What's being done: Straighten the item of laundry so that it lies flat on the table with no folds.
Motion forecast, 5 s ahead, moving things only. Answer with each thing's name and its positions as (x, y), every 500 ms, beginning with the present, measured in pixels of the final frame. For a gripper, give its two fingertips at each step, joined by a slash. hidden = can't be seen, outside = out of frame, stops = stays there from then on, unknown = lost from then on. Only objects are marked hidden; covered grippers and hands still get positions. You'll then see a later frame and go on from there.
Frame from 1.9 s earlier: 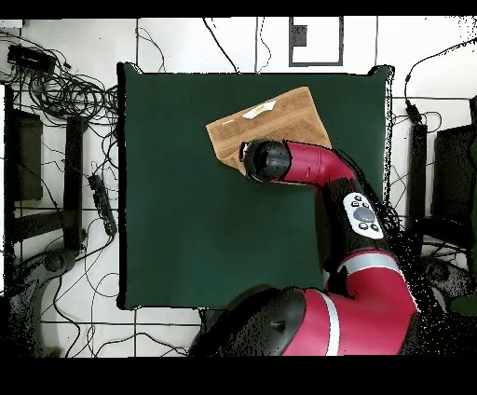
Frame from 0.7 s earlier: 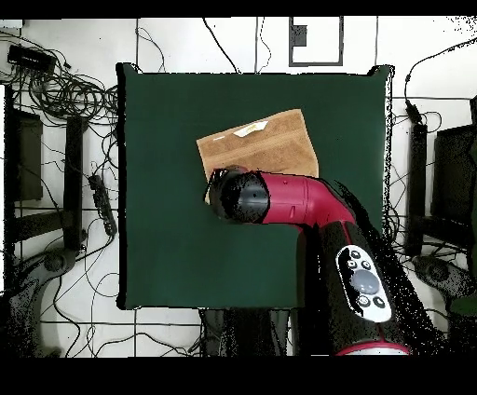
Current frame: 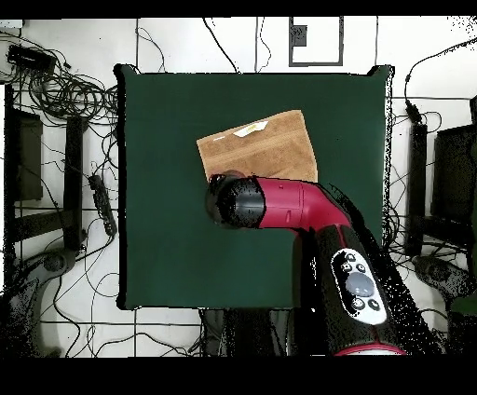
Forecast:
tan towel with white label: (258, 168) (258, 168) (258, 168) (258, 168) (258, 167) (259, 165) (260, 160) (261, 146) (263, 137) stops
gripper: (229, 180)/(245, 181) (224, 177)/(240, 178) (236, 160)/(251, 161) (243, 159)/(257, 161) (244, 156)/(258, 158) (245, 154)/(258, 156) (245, 142)/(259, 145) (247, 119)/(260, 122) (248, 111)/(262, 114) (246, 109)/(260, 112) (243, 121)/(259, 122)

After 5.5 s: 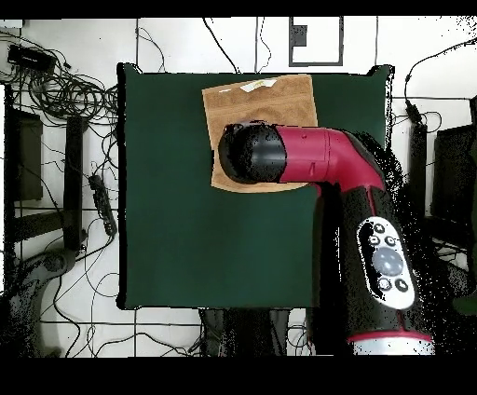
gripper: (249, 129)/(267, 130) (257, 141)/(275, 142) (257, 150)/(273, 151) (255, 158)/(271, 159) (250, 171)/(264, 172) (250, 173)/(263, 174) (255, 182)/(269, 183) (265, 209)/(281, 211) (267, 213)/(283, 216) (260, 207)/(276, 209) (254, 198)/(268, 200)

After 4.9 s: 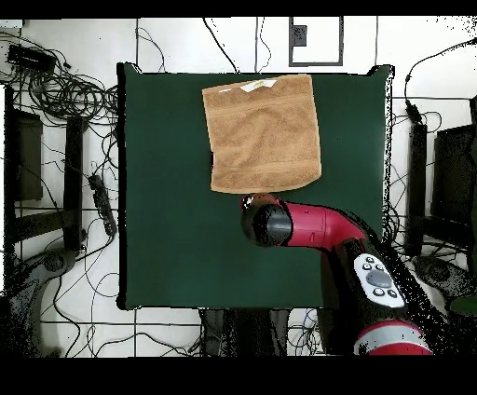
gripper: (257, 200)/(271, 202) (253, 198)/(267, 200) (252, 195)/(266, 197) (250, 188)/(264, 189) (251, 171)/(265, 172) (256, 163)/(271, 164) (264, 151)/(280, 152) (264, 147)/(281, 149) (264, 148)/(279, 150) (259, 156)/(273, 158) (257, 159)/(271, 161)

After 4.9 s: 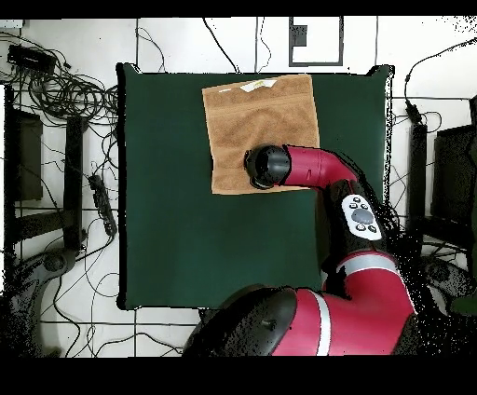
gripper: (257, 159)/(271, 161) (257, 159)/(271, 161) (257, 163)/(270, 165) (253, 184)/(268, 186) (253, 196)/(268, 198) (251, 186)/(266, 187) (248, 177)/(264, 178) (250, 162)/(266, 163) (247, 161)/(261, 162) (243, 175)/(256, 176) (243, 174)/(257, 175)

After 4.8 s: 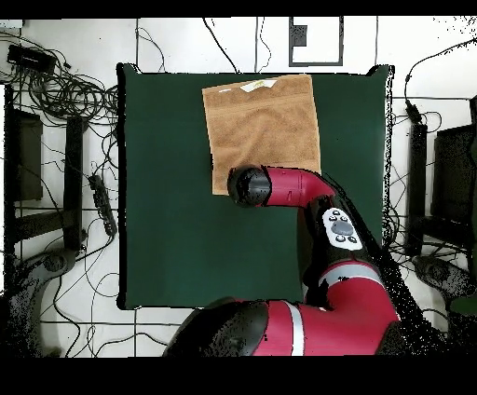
tan towel with white label: (264, 136) (264, 136) (264, 136) (264, 136) (264, 136) (264, 136) (264, 136) (264, 136) (264, 138) (265, 144) (266, 154)
gripper: (243, 174)/(257, 175) (244, 173)/(257, 174) (244, 172)/(258, 174) (244, 172)/(258, 174) (244, 173)/(258, 174) (244, 173)/(257, 174) (244, 174)/(257, 174) (244, 175)/(258, 176) (245, 179)/(259, 180) (248, 186)/(262, 187) (252, 198)/(266, 199)

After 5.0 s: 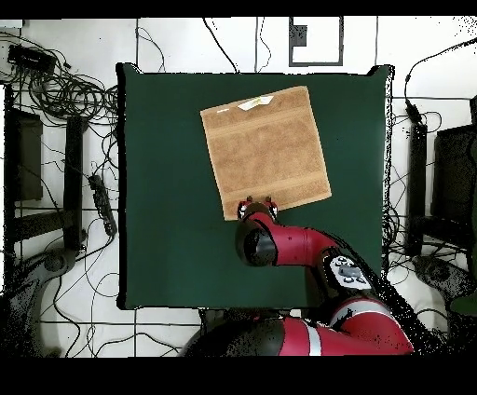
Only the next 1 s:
tan towel with white label: (266, 154) (267, 163) (268, 165)
gripper: (252, 197)/(266, 198) (255, 209)/(269, 211) (254, 211)/(268, 212)

